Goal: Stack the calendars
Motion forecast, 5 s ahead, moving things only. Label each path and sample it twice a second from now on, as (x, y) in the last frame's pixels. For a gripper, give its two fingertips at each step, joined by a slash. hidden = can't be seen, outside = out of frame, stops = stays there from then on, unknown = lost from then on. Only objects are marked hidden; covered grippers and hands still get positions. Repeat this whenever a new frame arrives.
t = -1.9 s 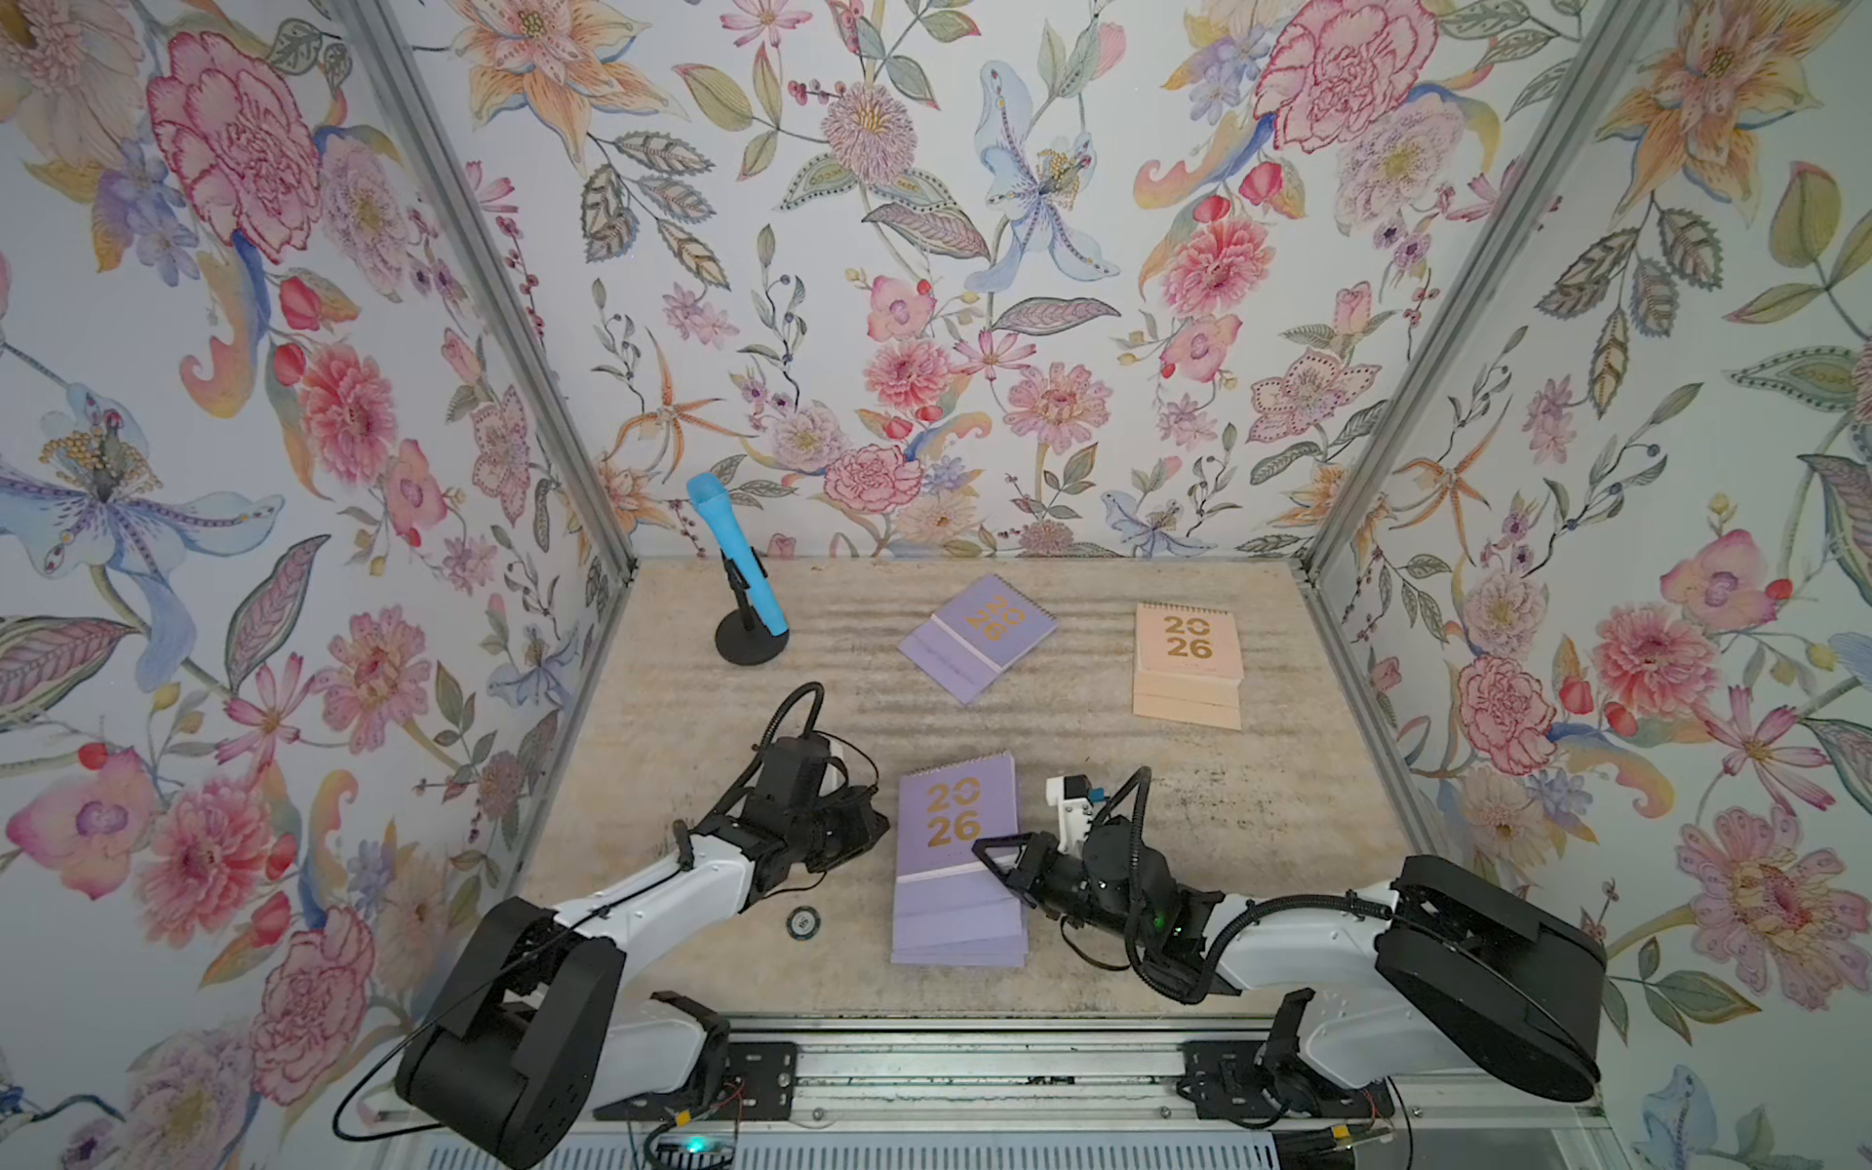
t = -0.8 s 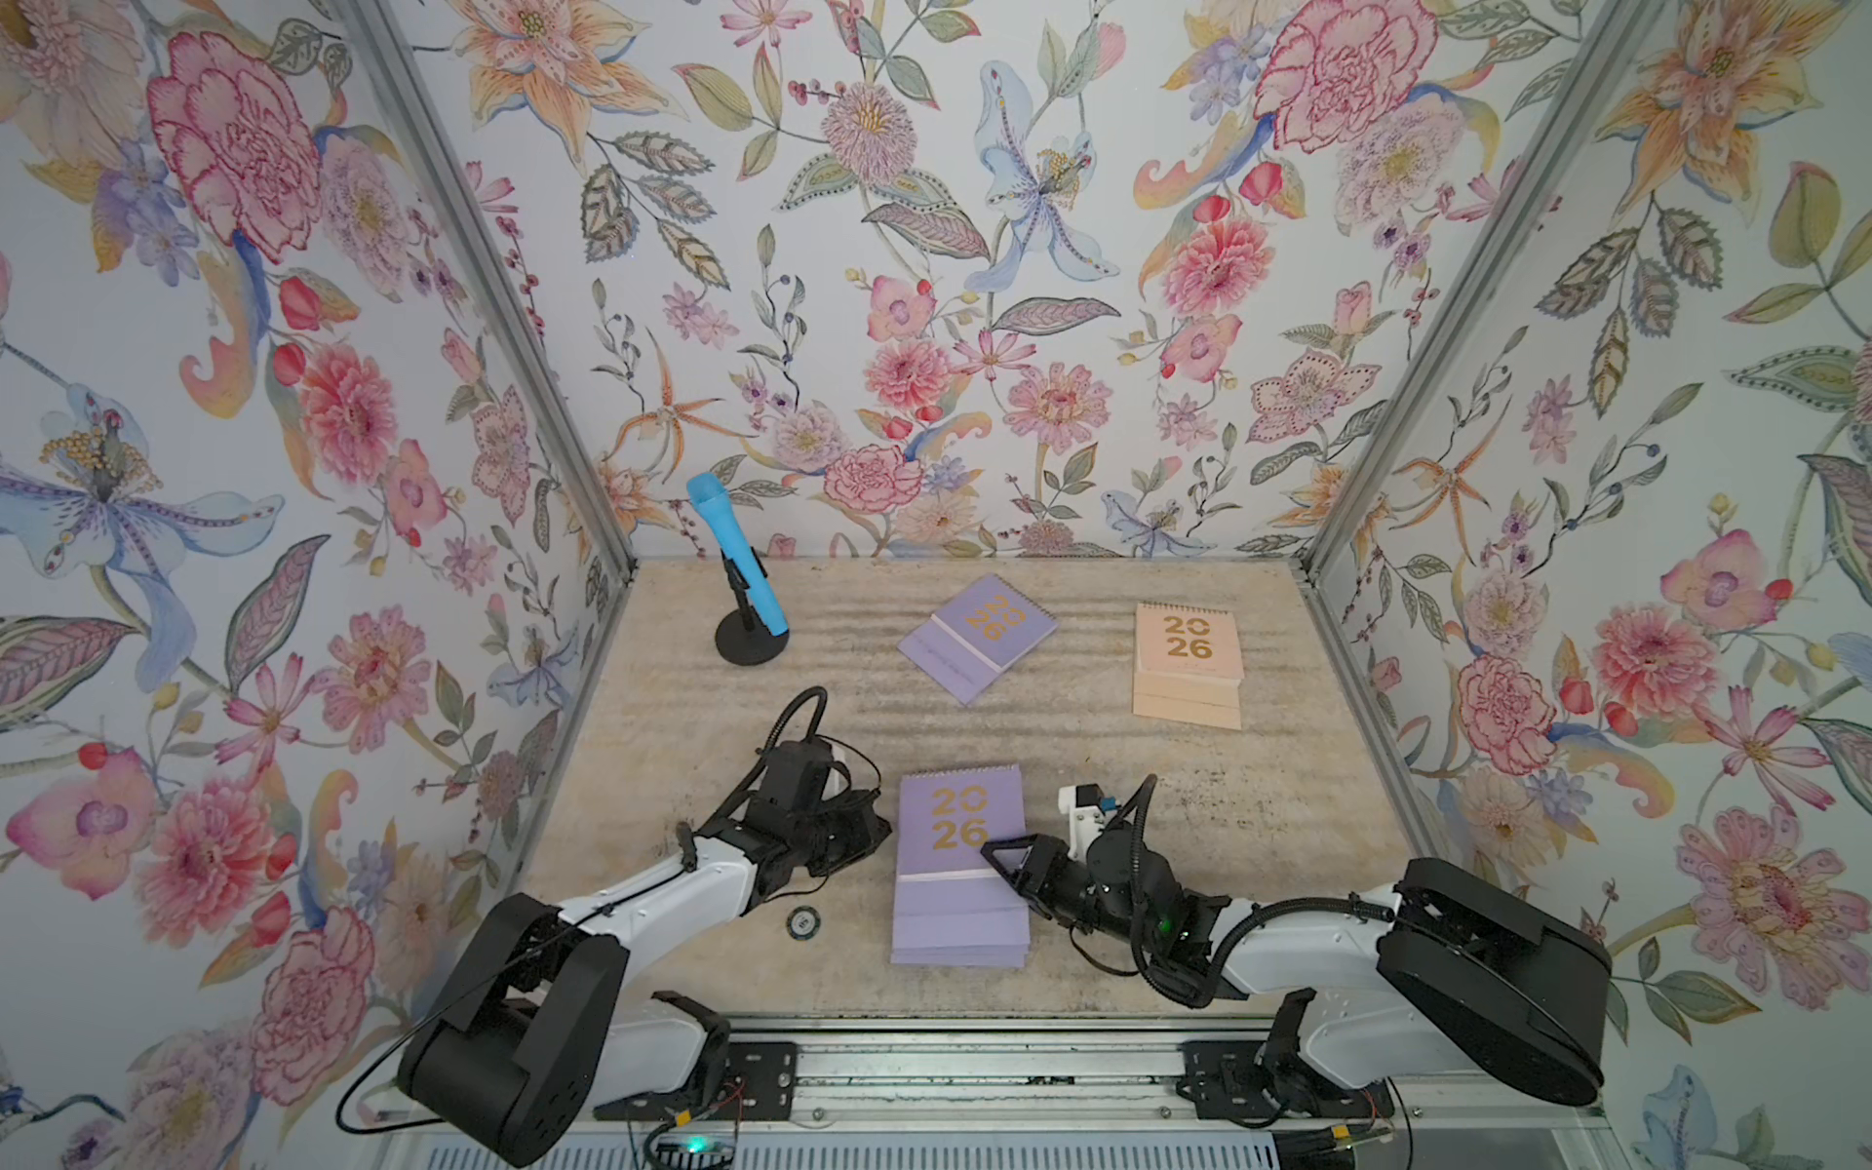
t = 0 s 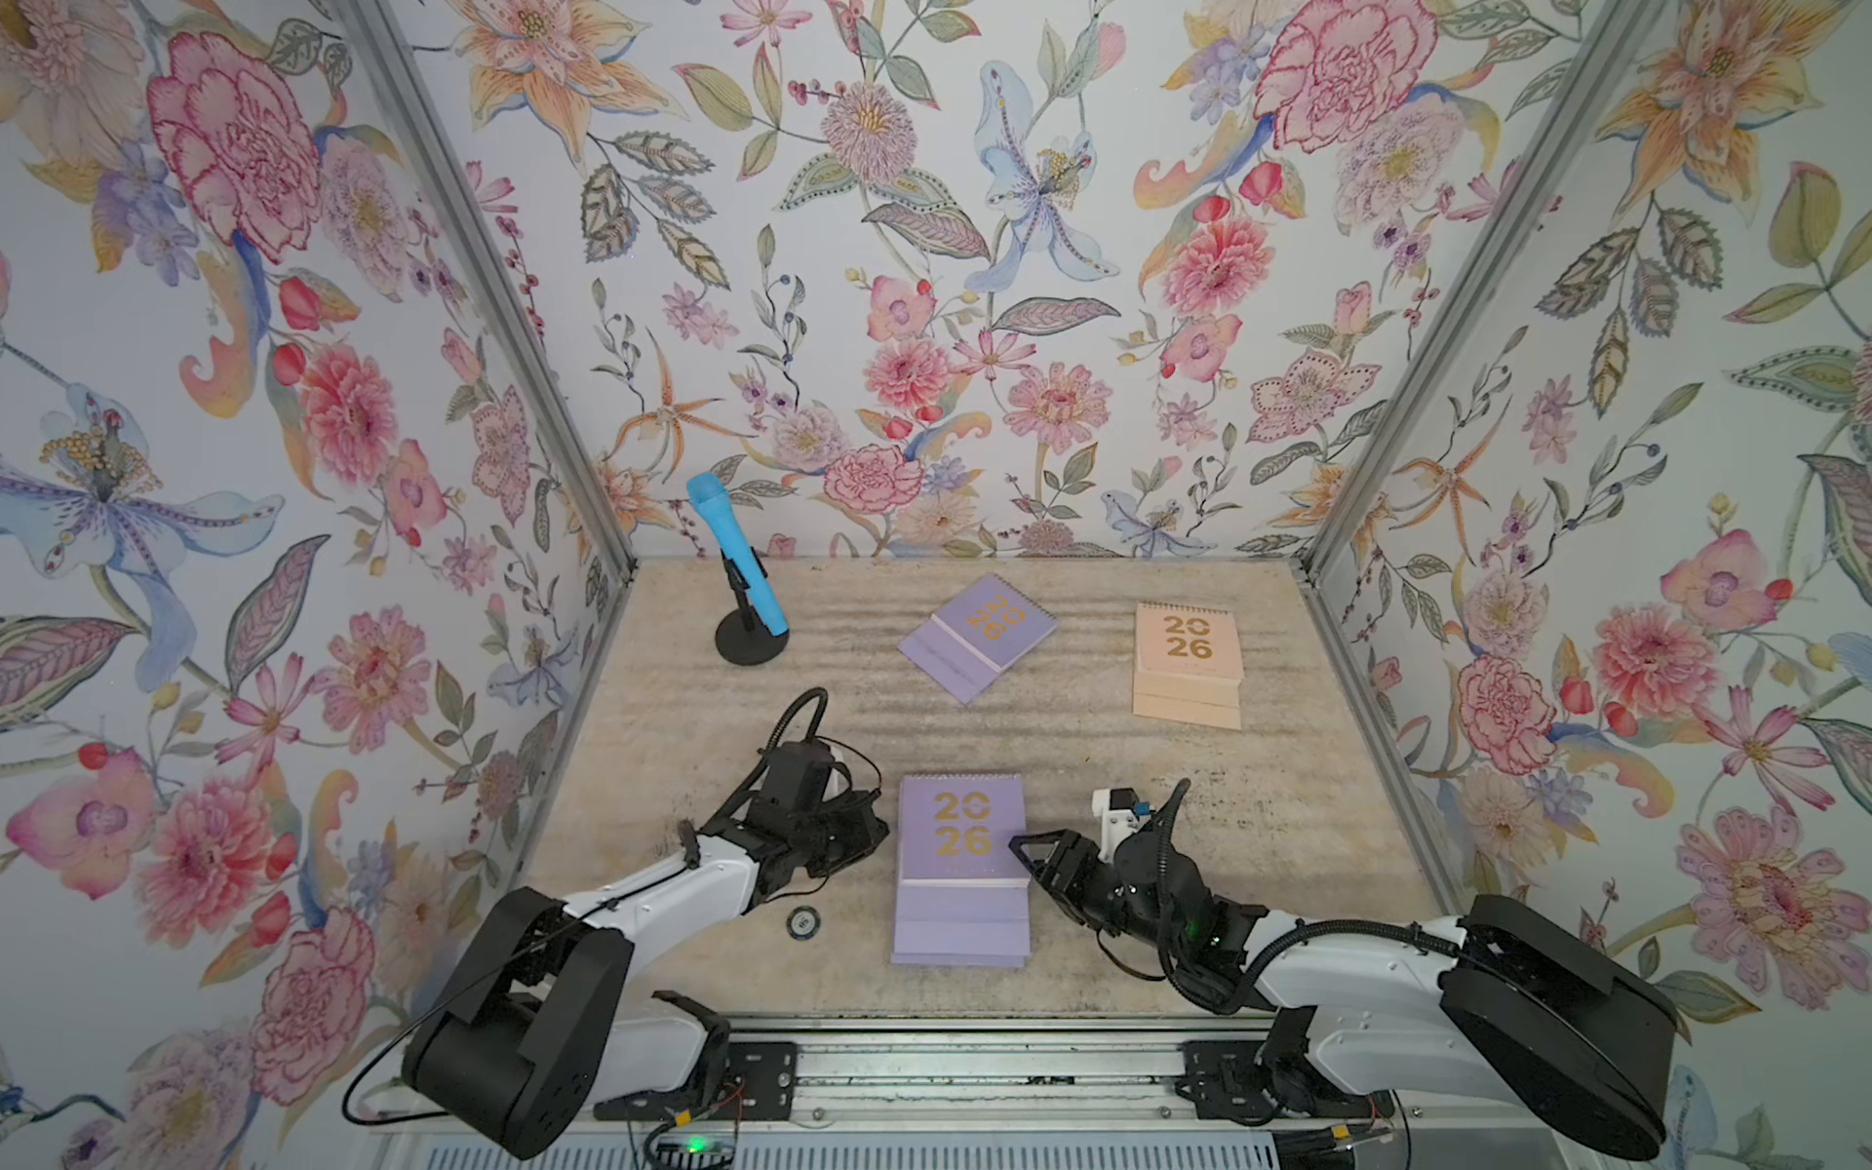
purple 2026 calendar: (977, 635) (977, 635) (977, 635) (977, 635) (977, 635) (979, 636) (989, 640) (989, 632) (1002, 637) stops
robot's left gripper: (886, 830)/(888, 830) (894, 772)/(896, 771) (905, 694)/(907, 694) (900, 626)/(901, 626) (901, 594)/(905, 591) (920, 607)/(923, 605) (946, 618)/(947, 617) (945, 620)/(946, 620) stops
robot's right gripper: (1013, 842)/(1032, 864) (1094, 800)/(1113, 832) (1108, 681)/(1131, 716) (1064, 627)/(1090, 662) (1041, 621)/(1068, 659) (1024, 627)/(1052, 667) (1013, 614)/(1036, 656) (997, 606)/(1007, 641) (1008, 621)/(1017, 645) (1021, 623)/(1027, 638) (1035, 637)/(1036, 641)

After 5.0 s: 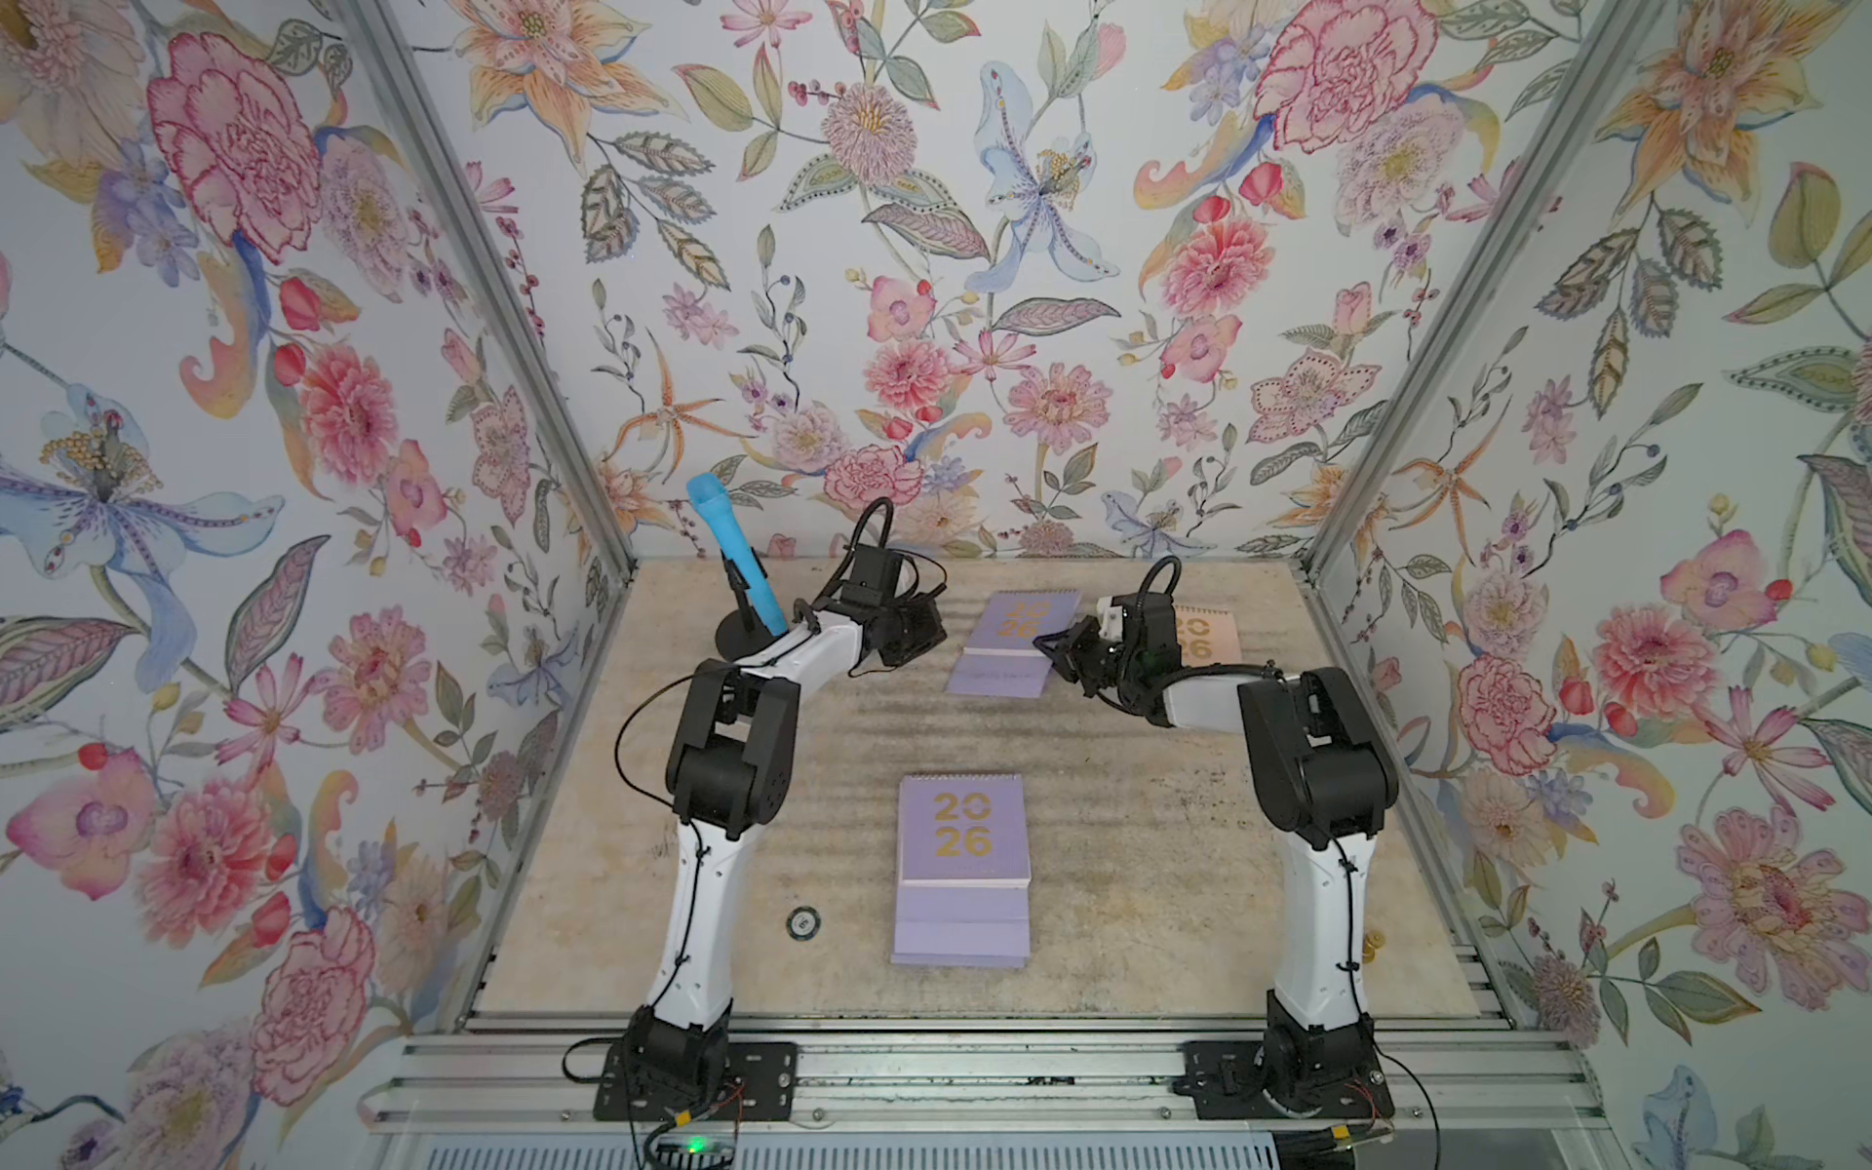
purple 2026 calendar: (1015, 643) (1033, 661) (1041, 690) (1029, 753) (1019, 789) (985, 824) (963, 842) (962, 851) stops
robot's left gripper: (944, 633)/(945, 632) (921, 670)/(922, 669) (900, 718)/(901, 717) (888, 752)/(889, 751) (881, 783)/(883, 782) (881, 803)/(882, 803) (893, 809)/(894, 808) stops
robot's right gripper: (1036, 639)/(1038, 643) (1057, 655)/(1059, 659) (1066, 688)/(1068, 692) (1065, 751)/(1067, 754) (1051, 792)/(1053, 794) (1019, 823)/(1021, 826) (996, 839)/(998, 841) (994, 846)/(996, 848) (987, 848)/(993, 854) (999, 851)/(1007, 860) (1030, 840)/(1040, 853)

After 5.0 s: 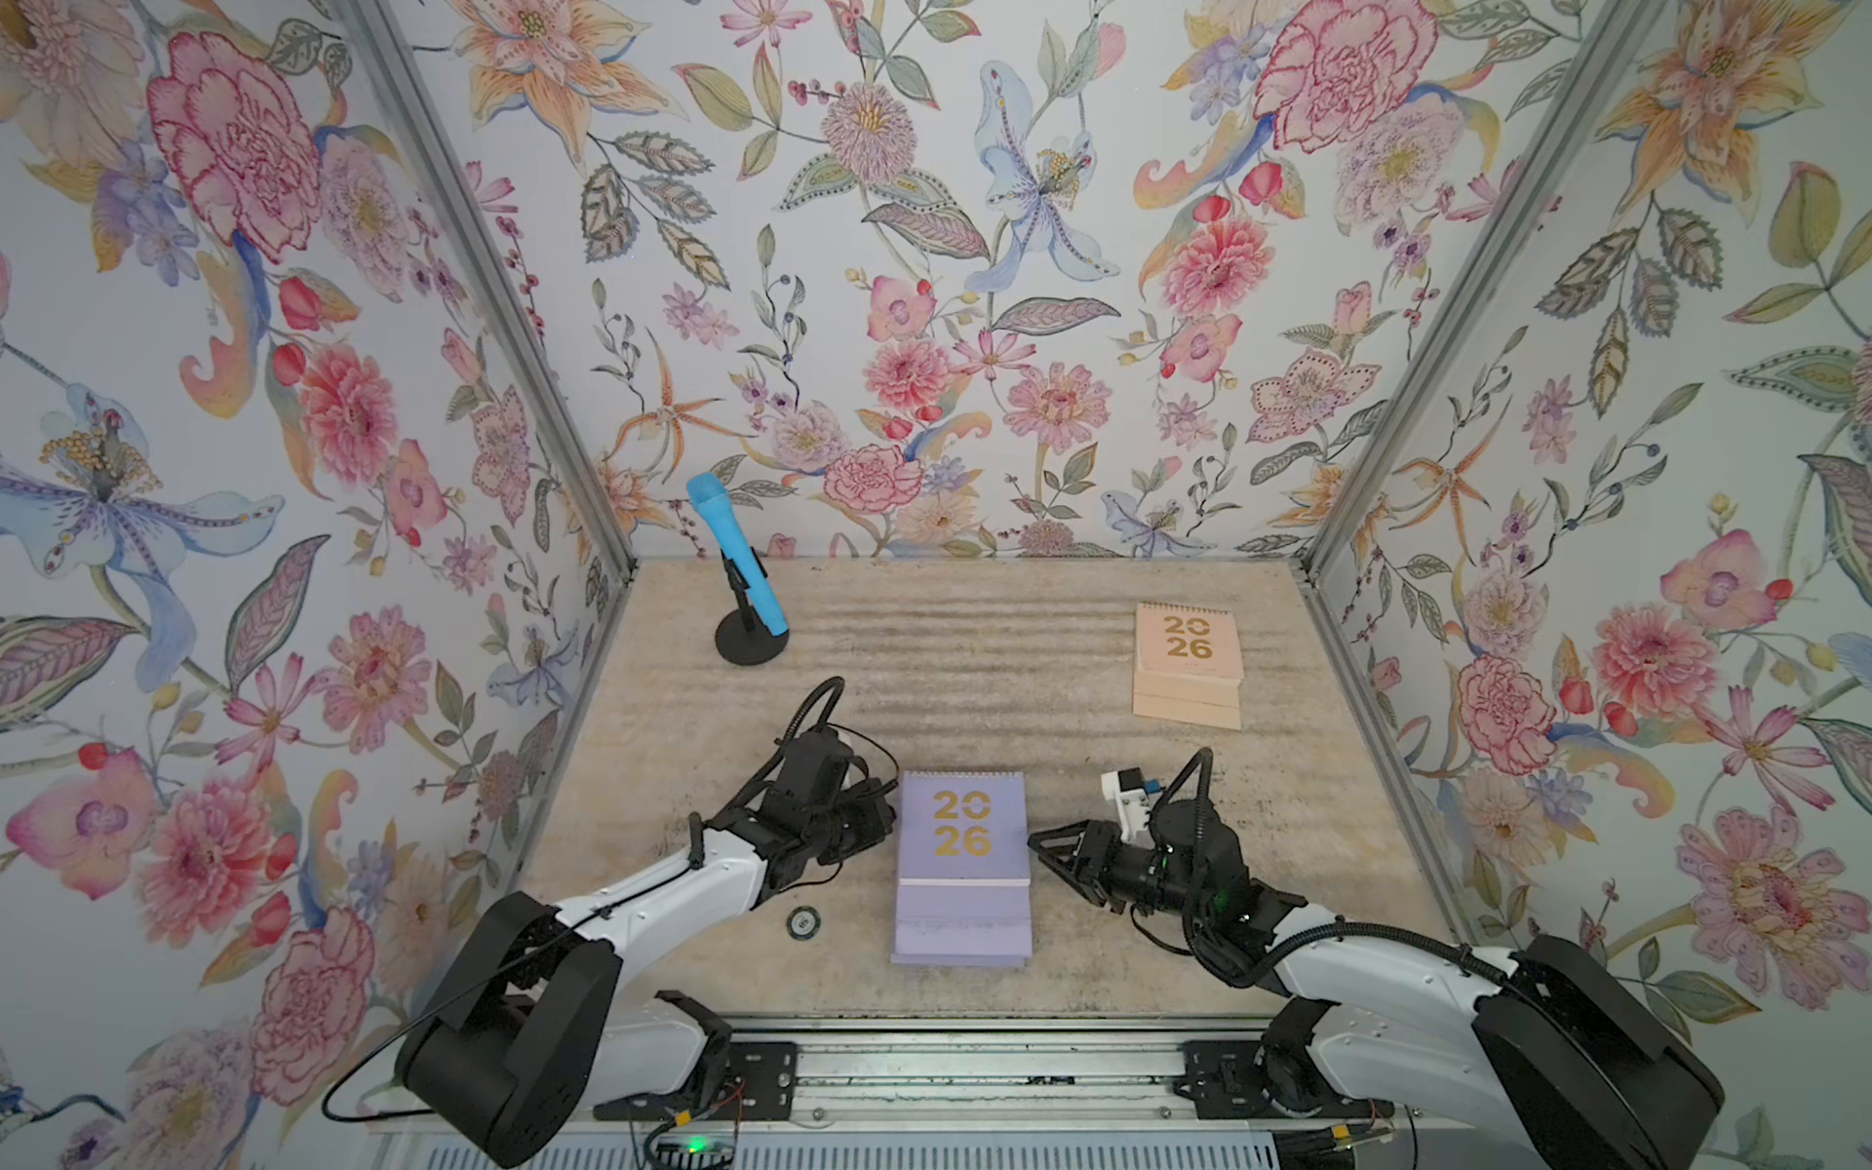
peach 2026 calendar: (1188, 664) (1188, 664) (1188, 664) (1188, 664) (1188, 664) (1142, 655) (1097, 646) (1078, 644) (1052, 650) (1004, 666) (992, 670)
robot's left gripper: (893, 815)/(894, 814) (891, 792)/(893, 791) (920, 735)/(921, 734) (955, 713)/(956, 712) (977, 692)/(978, 691) (980, 691)/(981, 691) (985, 685)/(987, 684) (984, 688)/(986, 687) (968, 682)/(969, 682) (924, 674)/(926, 673) (919, 648)/(920, 648)
robot's right gripper: (1030, 840)/(1040, 853) (1113, 794)/(1124, 816) (1195, 714)/(1208, 748) (1219, 645)/(1244, 694) (1215, 617)/(1253, 665) (1179, 615)/(1216, 659) (1101, 627)/(1143, 663) (1142, 595)/(1179, 635) (1076, 573)/(1104, 611) (1035, 598)/(1065, 636) (1034, 644)/(1071, 683)

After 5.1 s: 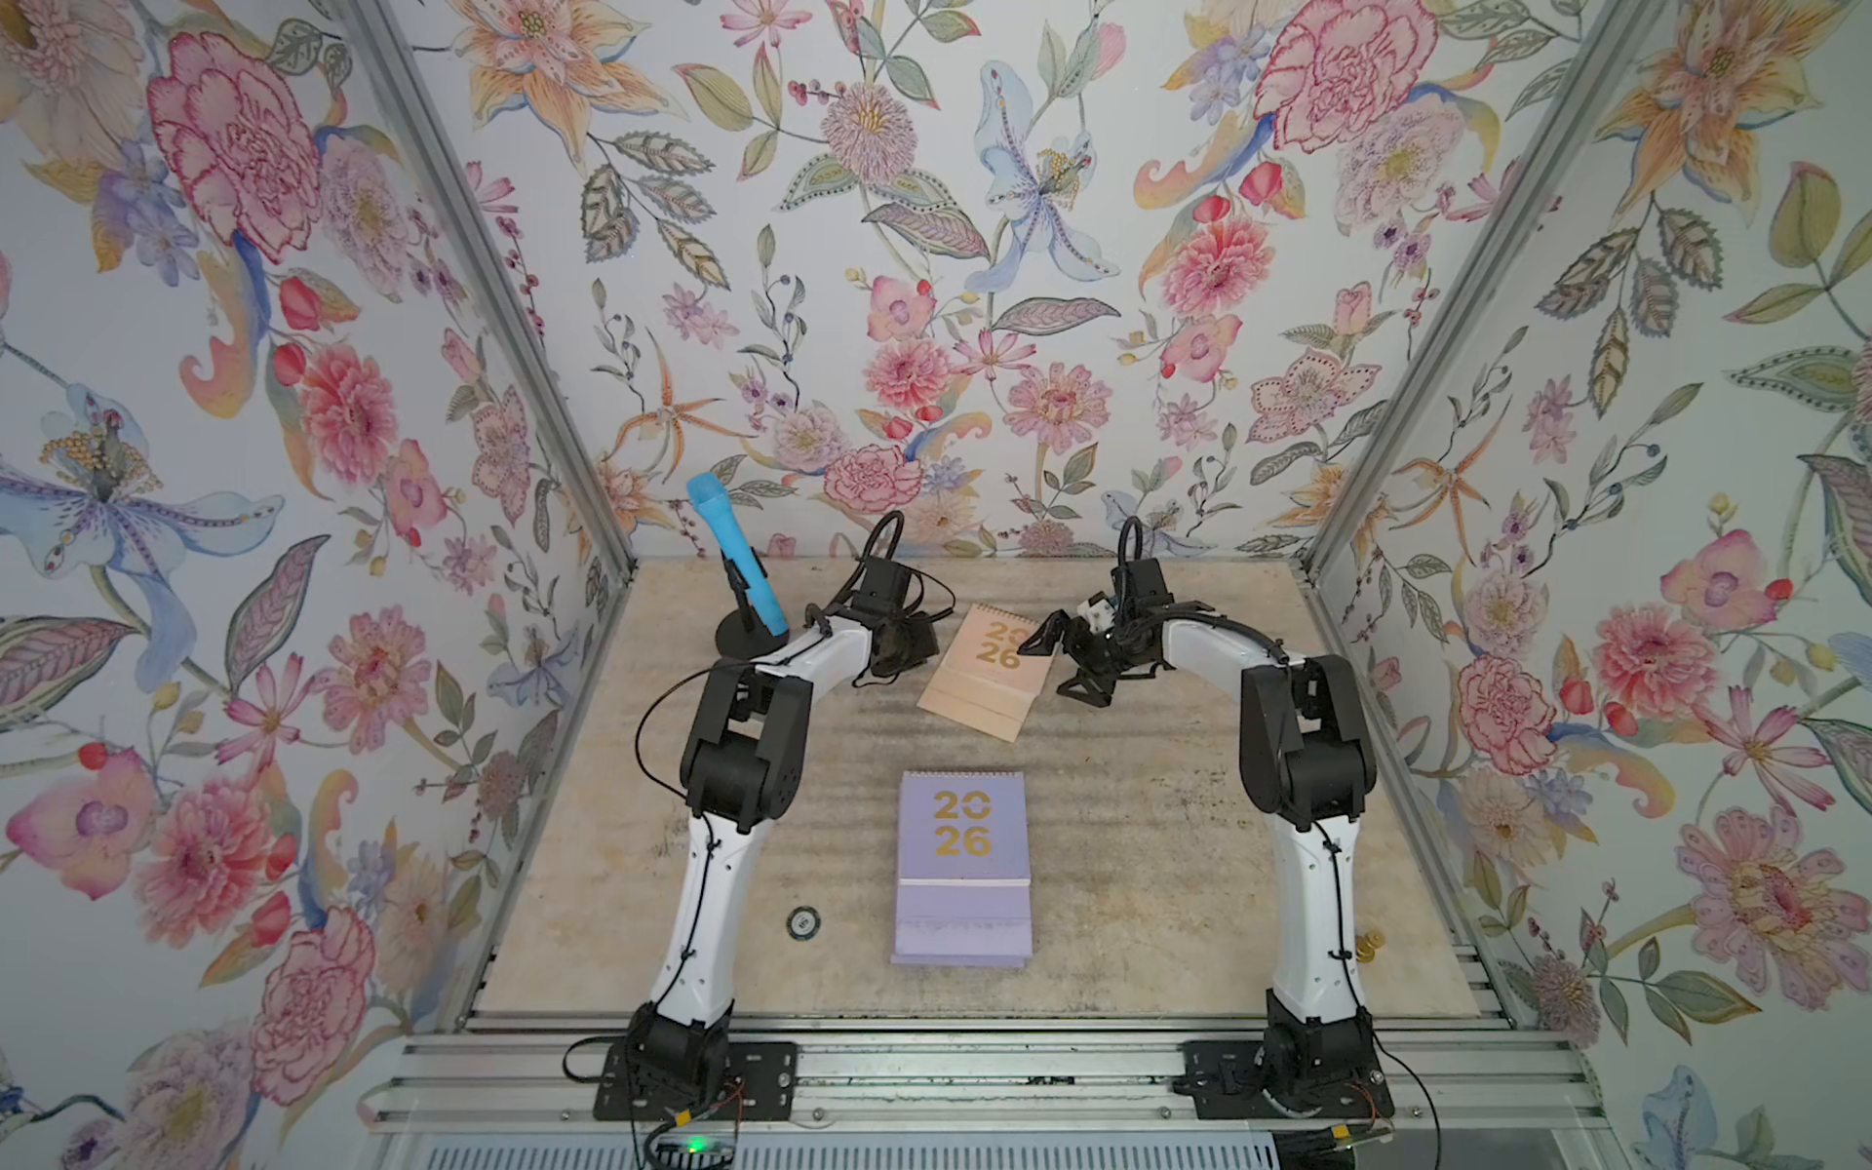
peach 2026 calendar: (992, 670) (988, 669) (977, 660) (978, 653) (994, 667) (1002, 662) (1014, 665) (1030, 701) (1032, 763) (999, 815) (962, 848)
robot's left gripper: (923, 648)/(924, 648) (938, 652)/(940, 651) (929, 647)/(930, 647) (931, 653)/(933, 652) (943, 662)/(945, 662) (948, 668)/(949, 667) (941, 661)/(943, 660) (918, 683)/(919, 683) (906, 737)/(907, 737) (890, 798)/(892, 797) (890, 818)/(891, 817)
robot's right gripper: (1020, 653)/(1058, 692) (1004, 650)/(1038, 692) (1008, 635)/(1021, 674) (1000, 628)/(1005, 657) (1000, 653)/(1006, 676) (1018, 652)/(1024, 666) (1030, 654)/(1032, 658) (1070, 677)/(1071, 680) (1071, 740)/(1073, 743) (1001, 835)/(1003, 837) (979, 835)/(981, 837)

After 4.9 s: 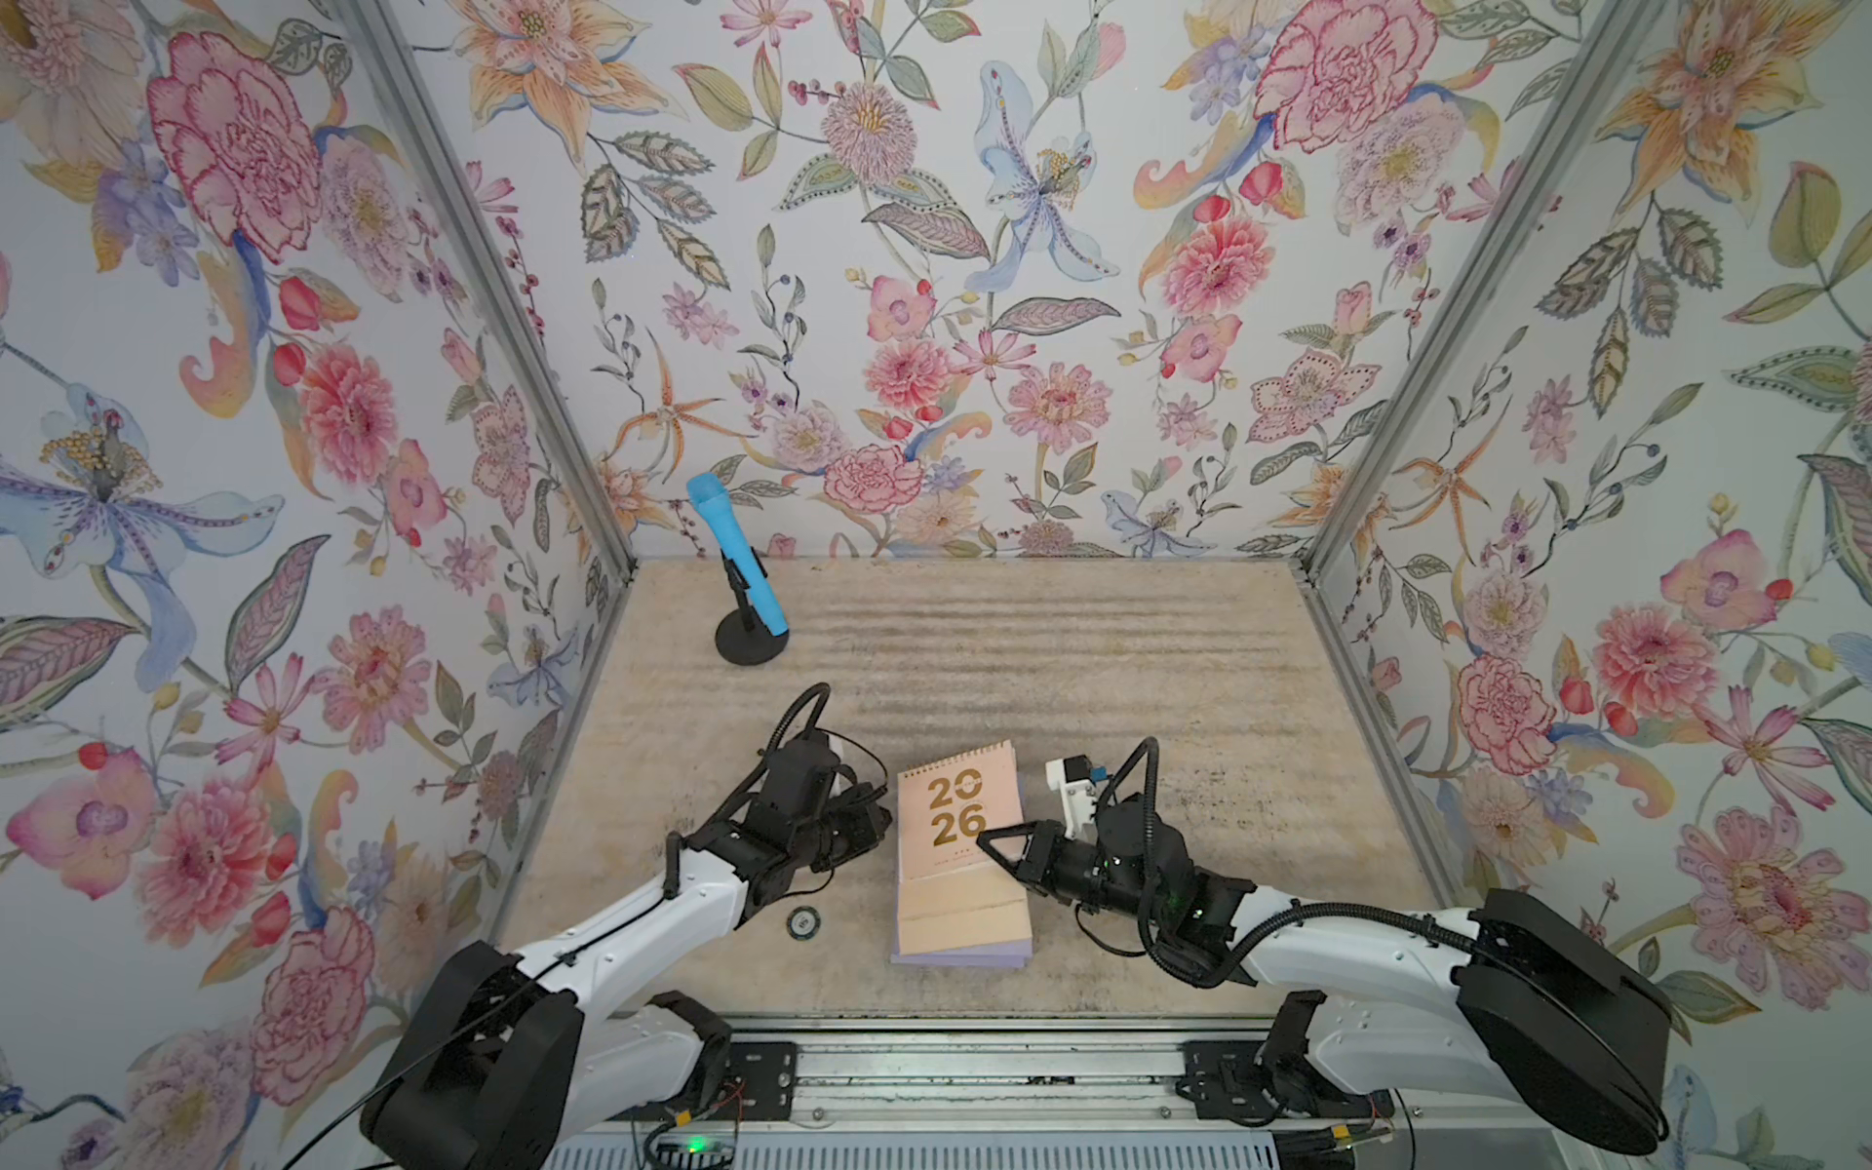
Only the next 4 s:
robot's left gripper: (889, 818)/(890, 817) (891, 817)/(892, 816) (892, 815)/(893, 815) (892, 816)/(893, 815) (853, 795)/(872, 785) (688, 728)/(761, 704) (632, 749)/(714, 727) (660, 745)/(740, 738) (648, 734)/(727, 721)
robot's right gripper: (979, 838)/(982, 840) (978, 837)/(980, 839) (981, 839)/(988, 845) (1006, 834)/(1019, 845) (1073, 788)/(1109, 820) (1196, 736)/(1271, 756) (1245, 737)/(1320, 758) (1220, 727)/(1294, 741) (1213, 715)/(1289, 728)

